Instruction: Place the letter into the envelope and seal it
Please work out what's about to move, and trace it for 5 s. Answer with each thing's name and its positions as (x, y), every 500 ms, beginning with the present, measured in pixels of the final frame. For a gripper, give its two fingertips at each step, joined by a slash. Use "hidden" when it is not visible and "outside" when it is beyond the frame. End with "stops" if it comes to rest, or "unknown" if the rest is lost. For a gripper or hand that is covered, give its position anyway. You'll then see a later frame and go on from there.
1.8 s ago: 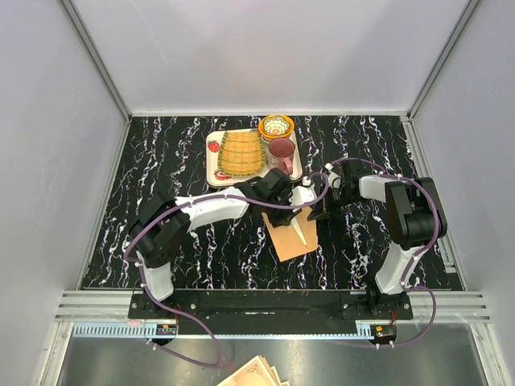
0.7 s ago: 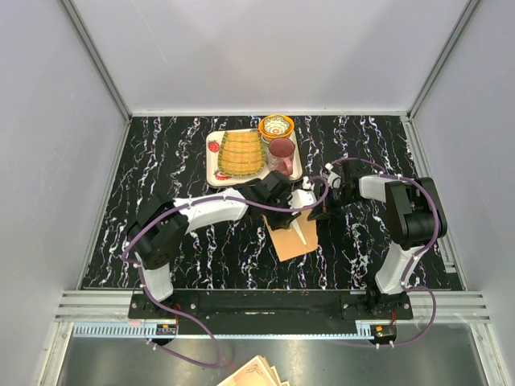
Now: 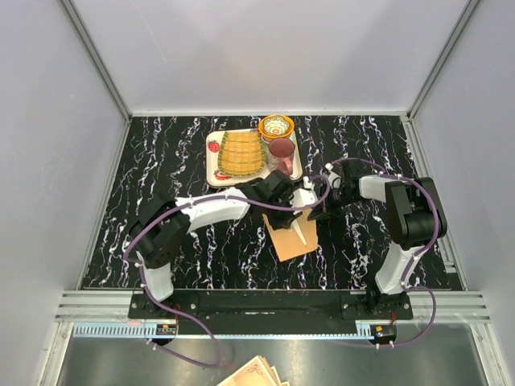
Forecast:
robot's left gripper: (287, 222)/(288, 226) (289, 222)/(290, 226) (286, 217)/(287, 221) (286, 220)/(287, 223) (289, 226)/(290, 230) (285, 214)/(286, 218) (286, 224)/(287, 228) (287, 224)/(288, 228) (274, 225)/(276, 228) (273, 234)/(274, 237) (272, 226)/(273, 230)

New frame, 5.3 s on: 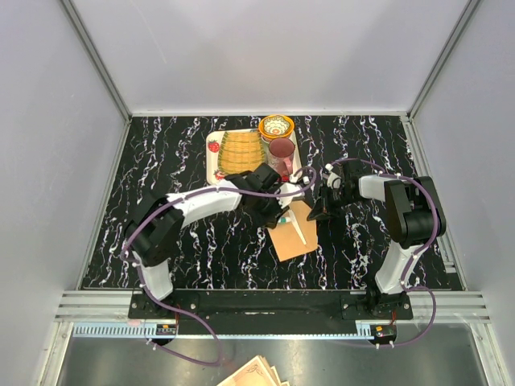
tan envelope: (291, 226) (291, 226) (291, 226) (291, 226) (291, 226) (291, 226) (291, 226) (287, 228) (280, 231) stops
green and white glue stick: (280, 220) (275, 218) (268, 201) (261, 214) (251, 220) (266, 218) (281, 227) (284, 233) (281, 236) (276, 239) (275, 251)
robot's left gripper: (273, 223)/(275, 226) (269, 222)/(271, 225) (264, 206)/(266, 211) (258, 215)/(259, 220) (242, 223)/(243, 228) (263, 218)/(262, 222) (278, 223)/(276, 228) (280, 226)/(278, 230) (280, 231)/(278, 235) (271, 235)/(269, 238) (272, 246)/(269, 249)
robot's right gripper: (308, 219)/(309, 219) (302, 212)/(315, 216) (304, 192)/(314, 190) (311, 189)/(325, 182) (317, 198)/(327, 196) (317, 208)/(320, 208) (313, 209)/(316, 209) (307, 212)/(309, 213) (299, 216)/(301, 216) stops

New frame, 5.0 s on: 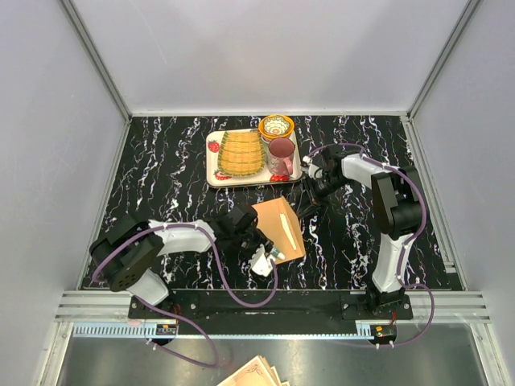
tan envelope: (279, 230) (277, 232) (278, 232) (278, 232) (278, 232) (278, 232) (277, 232) (272, 232) (259, 232) (248, 225) (245, 222)
green and white glue stick: (274, 252) (274, 252) (274, 253) (283, 240) (285, 234) (285, 235) (279, 234) (258, 219) (240, 208) (244, 211) (246, 212)
robot's left gripper: (272, 246)/(270, 249) (273, 246)/(270, 249) (272, 246)/(270, 250) (280, 233)/(278, 236) (283, 227)/(280, 231) (283, 229)/(280, 232) (279, 231)/(276, 234) (250, 221)/(251, 226) (237, 217)/(241, 217) (244, 220)/(248, 220) (247, 217)/(251, 217)
robot's right gripper: (297, 216)/(299, 217) (287, 226)/(289, 226) (288, 228)/(289, 228) (289, 228)/(289, 228) (289, 228)/(290, 228) (288, 220)/(289, 220) (286, 227)/(287, 227) (282, 233)/(282, 233) (263, 231)/(263, 231) (255, 225)/(255, 225) (254, 224)/(254, 224)

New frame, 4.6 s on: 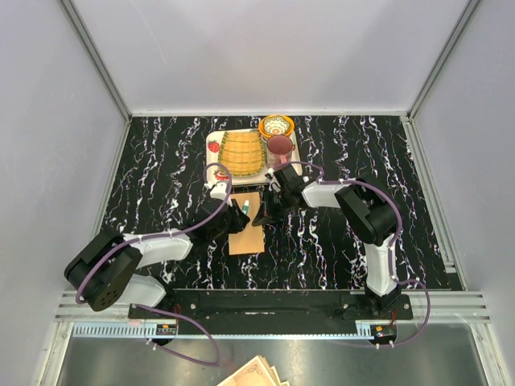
robot's right gripper: (255, 224)/(255, 224) (254, 223)/(254, 223) (255, 225)/(255, 225) (259, 223)/(259, 223) (269, 201)/(269, 201) (264, 200)/(264, 200) (262, 196)/(262, 196) (260, 232)/(260, 232) (259, 244)/(259, 244) stops

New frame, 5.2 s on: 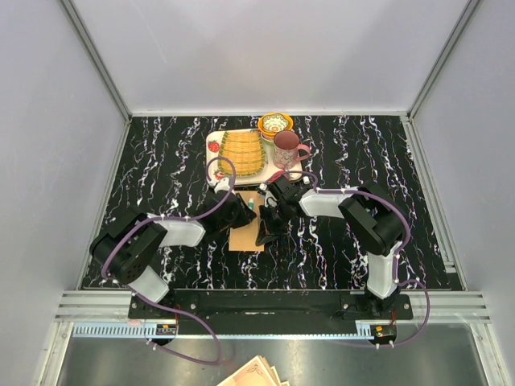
green and white glue stick: (250, 209) (250, 211) (246, 190) (237, 186) (233, 195) (234, 204) (244, 216) (251, 229) (255, 239) (256, 245) (256, 251)
robot's left gripper: (252, 216)/(255, 215) (251, 218)/(254, 217) (252, 200)/(255, 199) (235, 194)/(238, 194) (223, 197)/(226, 198) (230, 210)/(232, 213) (242, 219)/(242, 224) (252, 234)/(251, 240) (254, 237)/(253, 242) (254, 240)/(252, 246) (252, 245)/(250, 251)
robot's right gripper: (259, 243)/(259, 243) (259, 243)/(259, 243) (261, 242)/(261, 242) (260, 234)/(263, 234) (247, 216)/(248, 215) (276, 187)/(289, 186) (288, 187)/(298, 179) (264, 234)/(265, 219) (257, 251)/(257, 243) (255, 250)/(256, 248) (251, 253)/(253, 251)

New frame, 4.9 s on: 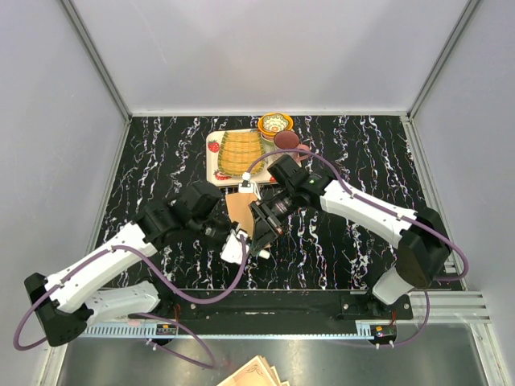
green and white glue stick: (256, 251) (256, 251) (256, 250) (261, 223) (260, 236) (258, 251) (257, 256) (257, 257) (257, 257) (257, 257) (259, 251)
robot's left gripper: (252, 245)/(250, 250) (251, 246)/(249, 251) (253, 239)/(247, 253) (234, 202)/(234, 228) (239, 217)/(235, 242) (248, 238)/(242, 254) (248, 239)/(243, 253) (246, 248)/(242, 256) (247, 250)/(242, 259) (247, 251)/(242, 260) (248, 250)/(246, 256)
robot's right gripper: (252, 253)/(253, 251) (250, 254)/(252, 252) (251, 258)/(251, 257) (258, 224)/(258, 221) (256, 249)/(255, 246) (256, 260)/(254, 258) (255, 266)/(254, 264) (255, 266)/(253, 264) (254, 266)/(252, 264) (254, 266)/(252, 264) (255, 263)/(254, 260)

